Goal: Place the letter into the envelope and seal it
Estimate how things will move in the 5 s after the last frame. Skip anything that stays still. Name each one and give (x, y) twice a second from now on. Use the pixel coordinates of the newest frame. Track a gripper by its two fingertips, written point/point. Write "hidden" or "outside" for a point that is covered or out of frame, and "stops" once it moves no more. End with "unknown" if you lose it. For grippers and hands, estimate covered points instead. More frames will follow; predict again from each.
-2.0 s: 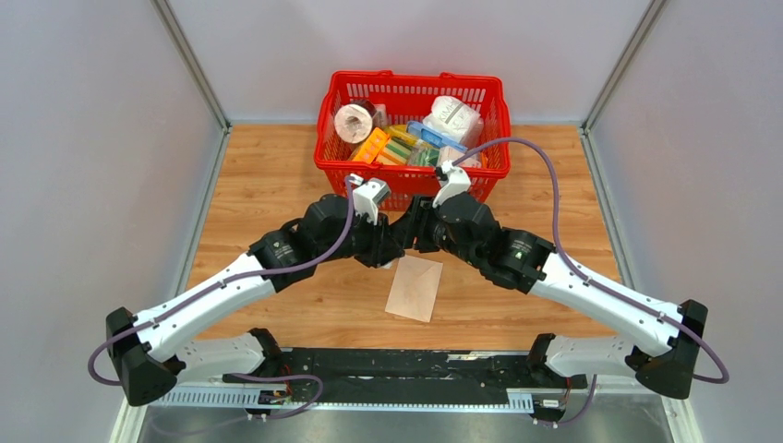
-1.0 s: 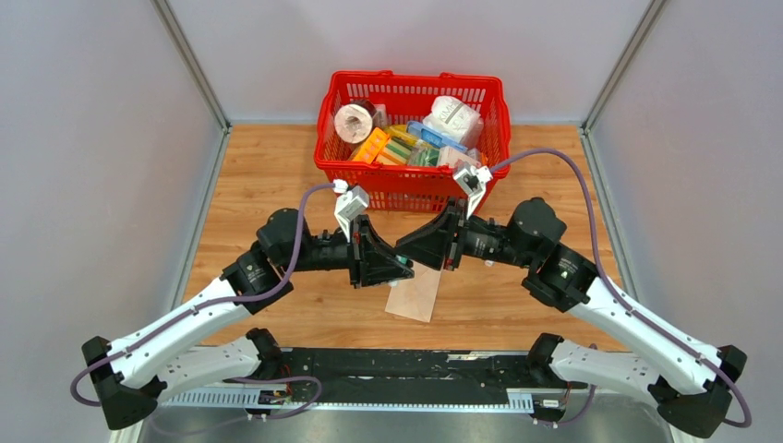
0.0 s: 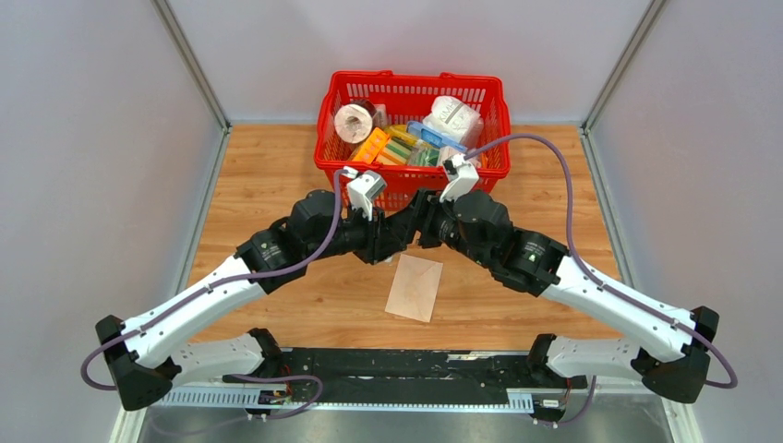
white and green glue stick: (390, 246) (388, 245) (388, 259) (387, 270) (389, 252) (391, 249) (392, 257) (389, 263) (386, 254) (383, 244) (385, 242)
robot's left gripper: (401, 241)/(405, 243) (395, 237)/(398, 239) (404, 263)/(405, 267) (403, 257)/(404, 260) (407, 243)/(410, 245) (397, 239)/(400, 241) (408, 263)/(408, 267) (406, 253)/(407, 257) (397, 241)/(400, 243) stops
robot's right gripper: (386, 221)/(406, 220) (382, 219)/(392, 218) (386, 242)/(388, 239) (385, 238)/(394, 226) (387, 218)/(405, 216) (384, 219)/(391, 218) (384, 241)/(385, 236) (373, 235)/(381, 224) (377, 215)/(392, 213) (379, 218)/(398, 216) (375, 219)/(386, 218)

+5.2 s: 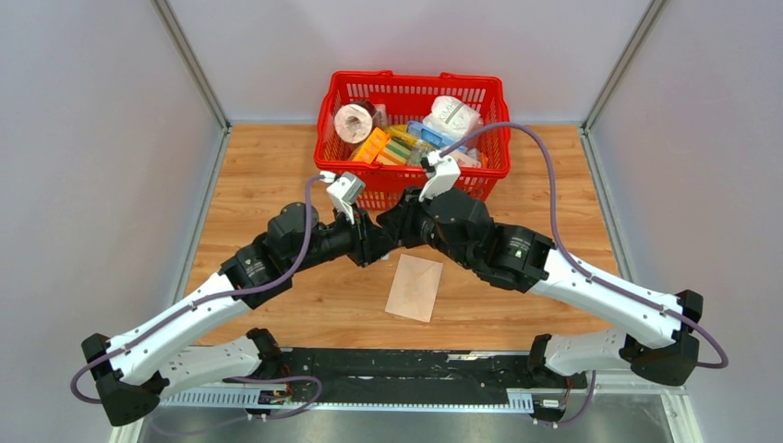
white and green glue stick: (387, 242) (395, 265) (396, 252) (388, 243) (379, 235) stops
small white cap: hidden (489, 261) (489, 261) (489, 261) (489, 261) (489, 261) (489, 261) (488, 261) (482, 261) (478, 261) (474, 258)
robot's left gripper: (398, 238)/(401, 240) (411, 268)/(410, 272) (411, 254)/(412, 258) (386, 225)/(390, 227) (384, 228)/(388, 231) (385, 234)/(389, 237) stops
robot's right gripper: (380, 218)/(386, 217) (381, 249)/(381, 243) (393, 247)/(405, 220) (466, 244)/(497, 252) (490, 253)/(513, 264) (480, 256)/(504, 259) (481, 257)/(503, 259) (478, 259)/(498, 262) (476, 260)/(489, 263) (468, 261)/(479, 266) (469, 253)/(482, 260)

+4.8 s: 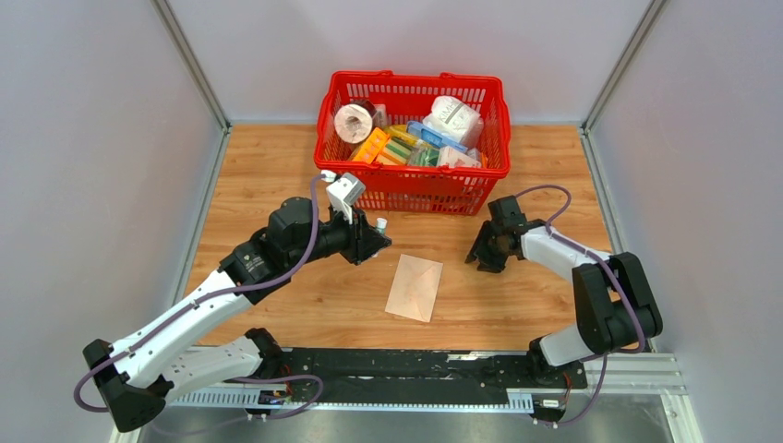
small white cap: (476, 261) (471, 255) (470, 256) (469, 257) (469, 258) (469, 258) (469, 258) (468, 266) (466, 276) (465, 287) (453, 292)
robot's right gripper: (467, 260)/(479, 267) (469, 245)/(486, 252) (467, 251)/(487, 253) (466, 245)/(486, 246) (459, 252)/(477, 251) (460, 249)/(476, 248) (459, 252)/(475, 251) (462, 255)/(475, 255) (465, 257)/(473, 257) (462, 282)/(470, 284) (442, 289)/(447, 292)

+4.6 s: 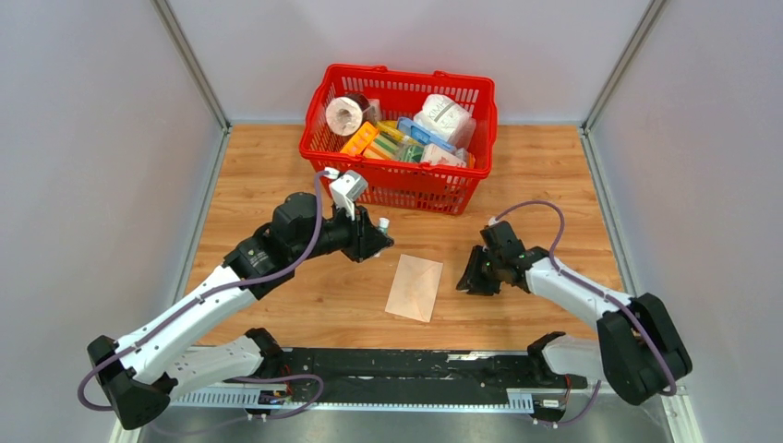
small white cap: (465, 289) (449, 293) (445, 293) (458, 293) (459, 298) (459, 294) (461, 293) (461, 292) hidden hidden hidden
robot's right gripper: (458, 287)/(465, 290) (440, 292)/(446, 296) (440, 288)/(445, 292) (455, 287)/(460, 292) (453, 293)/(459, 301) (452, 288)/(466, 305) (449, 276)/(474, 281) (449, 287)/(471, 283) (452, 294)/(468, 290) (453, 295)/(466, 292) (455, 298)/(464, 296)

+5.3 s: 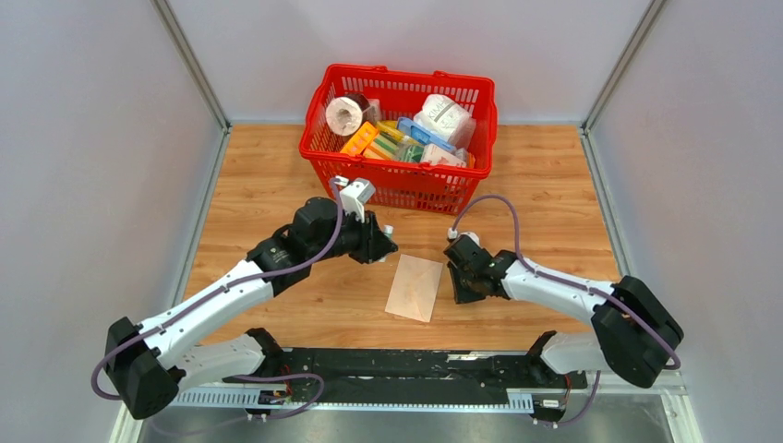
white and green glue stick: (385, 244) (378, 218) (383, 203) (384, 202) (384, 202) (386, 203) stops
small white cap: hidden (433, 258) (405, 247) (396, 234) (394, 226) stops
robot's left gripper: (392, 243)/(396, 245) (388, 217)/(391, 217) (394, 198)/(396, 197) (396, 198)/(398, 197) (397, 199)/(398, 198) (398, 200)/(400, 199) (399, 201)/(401, 201) (400, 206)/(402, 206) stops
robot's right gripper: (457, 298)/(463, 297) (429, 265)/(434, 263) (397, 252)/(400, 249) (392, 241)/(395, 238) (390, 232)/(393, 229) stops

